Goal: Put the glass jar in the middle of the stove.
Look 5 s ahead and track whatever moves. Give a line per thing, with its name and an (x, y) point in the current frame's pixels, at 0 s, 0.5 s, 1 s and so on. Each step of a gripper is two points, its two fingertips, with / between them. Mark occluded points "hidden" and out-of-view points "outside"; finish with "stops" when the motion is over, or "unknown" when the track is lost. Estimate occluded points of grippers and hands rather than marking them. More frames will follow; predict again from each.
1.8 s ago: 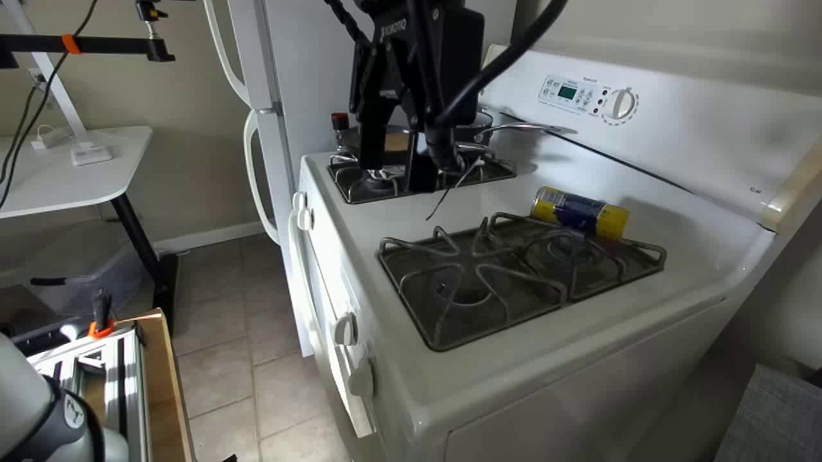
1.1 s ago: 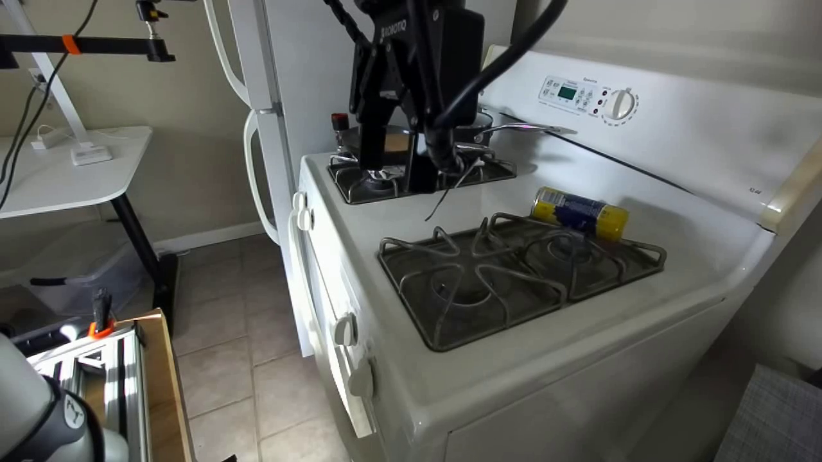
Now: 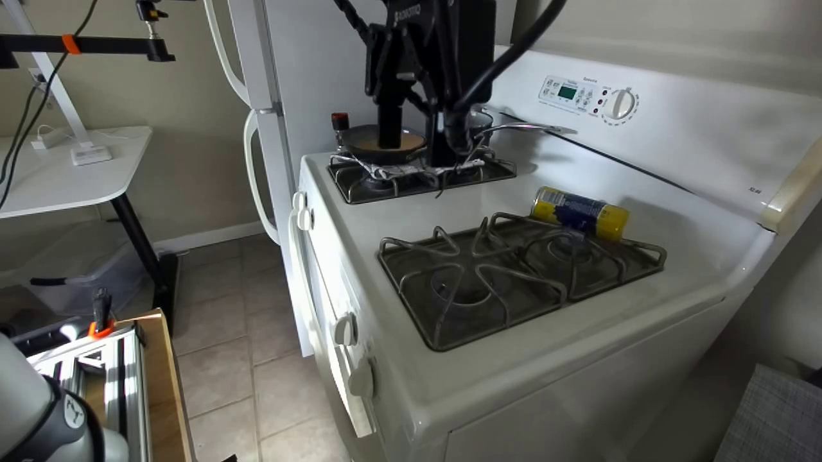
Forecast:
gripper: (436, 170)/(389, 152) (451, 102)/(400, 86) (443, 73)/(388, 67) (444, 68)/(388, 63) (393, 61)/(347, 63) (365, 64)/(323, 67) (366, 78)/(326, 82) (366, 101)/(330, 106) (354, 115)/(322, 118) (352, 117)/(320, 120) (360, 116)/(330, 123)

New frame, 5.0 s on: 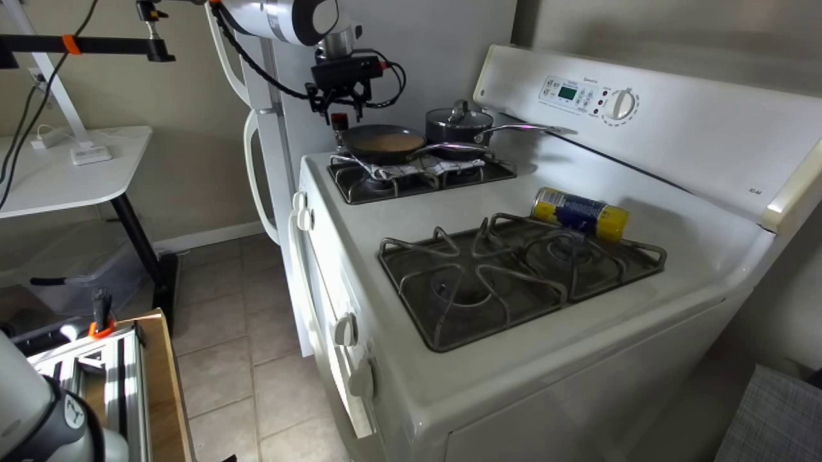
glass spice jar with dark cap: (342, 136) (342, 136) (343, 136) (339, 124) (342, 102) (365, 82) (401, 87) (444, 92) (485, 96) (508, 110) (531, 133)
gripper: (360, 116)/(330, 123) (358, 120)/(329, 126) (352, 126)/(332, 129) (348, 124)/(333, 126) (342, 86)/(326, 89) (379, 67)/(361, 70) (406, 72)/(386, 76) (458, 80)/(436, 82) (500, 76)/(477, 76) (529, 99)/(510, 95) (551, 131)/(536, 123)

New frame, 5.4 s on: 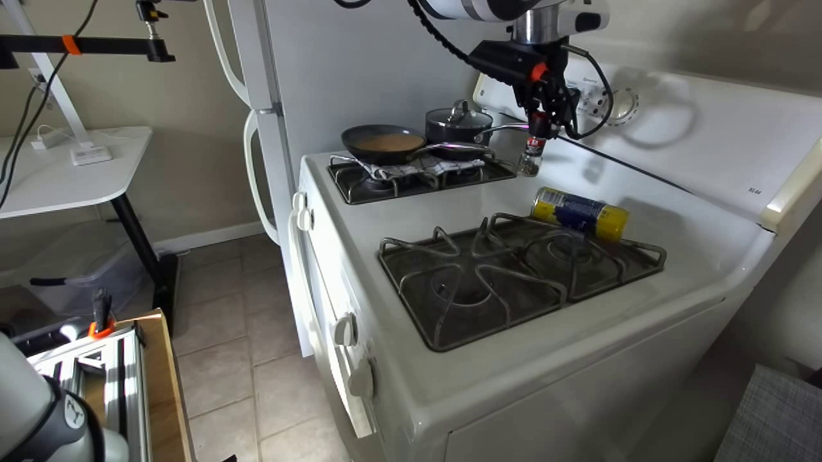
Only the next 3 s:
glass spice jar with dark cap: (534, 145) (535, 159) (536, 173) (542, 174) (549, 173) stops
gripper: (551, 138)/(536, 131) (557, 146)/(541, 140) (550, 165)/(534, 159) (556, 167)/(539, 161) (567, 164)/(550, 158) (566, 167)/(549, 161) (573, 166)/(546, 156)

